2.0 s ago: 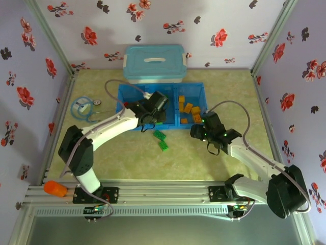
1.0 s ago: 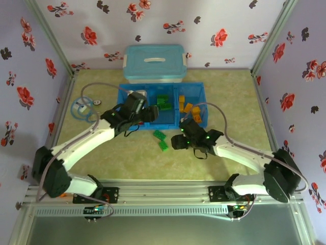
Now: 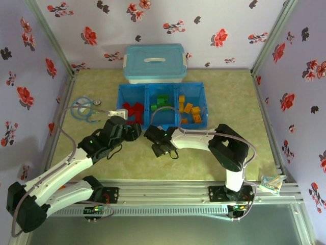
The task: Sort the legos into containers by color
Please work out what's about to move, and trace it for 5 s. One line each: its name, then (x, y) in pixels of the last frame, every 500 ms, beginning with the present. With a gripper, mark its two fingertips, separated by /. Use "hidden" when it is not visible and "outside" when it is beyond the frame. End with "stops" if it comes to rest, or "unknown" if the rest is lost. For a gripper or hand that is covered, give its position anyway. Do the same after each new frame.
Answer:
robot's left gripper: (126, 126)/(138, 126) (125, 128)/(136, 127) (122, 131)/(133, 130) (121, 133)/(132, 132) (120, 134)/(132, 133) (121, 135)/(132, 134) (120, 136)/(131, 135) (119, 136)/(130, 135) (119, 137)/(130, 136) (119, 136)/(129, 135) (117, 137)/(128, 136)
robot's right gripper: (159, 150)/(168, 146) (160, 145)/(164, 143) (161, 121)/(166, 119) (157, 106)/(168, 102) (162, 126)/(174, 120) (158, 138)/(169, 131) (156, 142)/(167, 135) (155, 141)/(162, 136) (157, 142)/(161, 139) (156, 126)/(160, 123) (160, 103)/(165, 101)

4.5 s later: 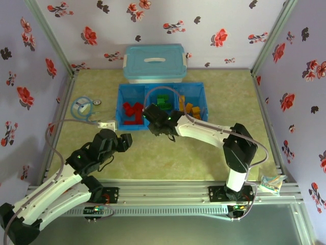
robot's left gripper: (119, 136)/(129, 135) (117, 137)/(127, 136) (114, 137)/(125, 136) (109, 135)/(123, 134) (104, 129)/(123, 128) (98, 124)/(119, 124) (88, 121)/(111, 120) (78, 130)/(100, 126) (81, 136)/(102, 133) stops
robot's right gripper: (156, 126)/(160, 123) (160, 103)/(165, 101) (158, 107)/(170, 102) (164, 108)/(181, 101) (180, 106)/(200, 100) (195, 107)/(217, 103) (218, 114)/(241, 115) (231, 125)/(253, 131) (233, 130)/(254, 137) (230, 133)/(251, 140) (232, 132)/(253, 140)

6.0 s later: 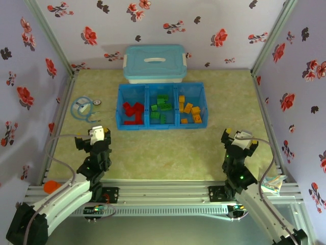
robot's left gripper: (80, 133)/(100, 128) (80, 132)/(100, 127) (81, 130)/(101, 126) (81, 129)/(100, 125) (80, 128)/(100, 124) (81, 127)/(100, 123) (82, 126)/(101, 122) (80, 124)/(99, 119) (80, 123)/(99, 118) (81, 123)/(100, 118) (90, 119)/(108, 118)
robot's right gripper: (232, 129)/(252, 137) (232, 128)/(252, 136) (230, 127)/(249, 134) (230, 126)/(249, 133) (230, 125)/(248, 132) (230, 122)/(248, 129) (231, 119)/(249, 127) (234, 118)/(252, 127) (236, 119)/(252, 129) (226, 117)/(244, 123) (219, 117)/(237, 120)

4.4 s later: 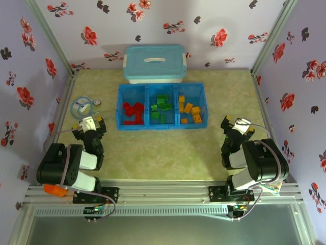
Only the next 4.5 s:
robot's left gripper: (78, 124)/(97, 118) (90, 119)/(108, 118) (89, 116)/(108, 115) (87, 114)/(105, 112) (90, 114)/(107, 113) stops
robot's right gripper: (231, 117)/(248, 125) (220, 117)/(238, 120) (222, 111)/(240, 116) (224, 110)/(241, 115) (221, 112)/(238, 116) stops

